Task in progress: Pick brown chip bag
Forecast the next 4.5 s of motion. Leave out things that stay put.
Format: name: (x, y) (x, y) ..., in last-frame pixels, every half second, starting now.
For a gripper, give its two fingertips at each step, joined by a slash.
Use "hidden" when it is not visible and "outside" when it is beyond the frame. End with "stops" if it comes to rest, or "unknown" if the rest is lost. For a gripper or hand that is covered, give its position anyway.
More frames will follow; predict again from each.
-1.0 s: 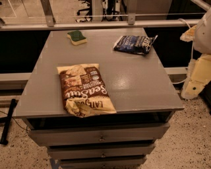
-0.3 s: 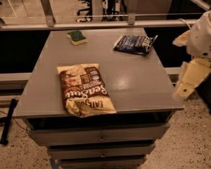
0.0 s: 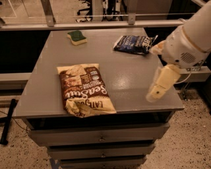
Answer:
brown chip bag: (84, 90) (84, 90) (84, 90) (84, 90) (84, 90) (82, 91) (81, 91) (84, 86) (91, 79) (95, 69)
robot gripper: (150, 100)/(150, 51) (121, 100)/(125, 56) (100, 103)/(106, 60) (90, 116)/(98, 70) (82, 117)/(92, 78) (77, 111)/(86, 86) (74, 105)/(82, 92) (77, 94)/(81, 88) (84, 83)/(86, 79) (90, 70)/(91, 66)

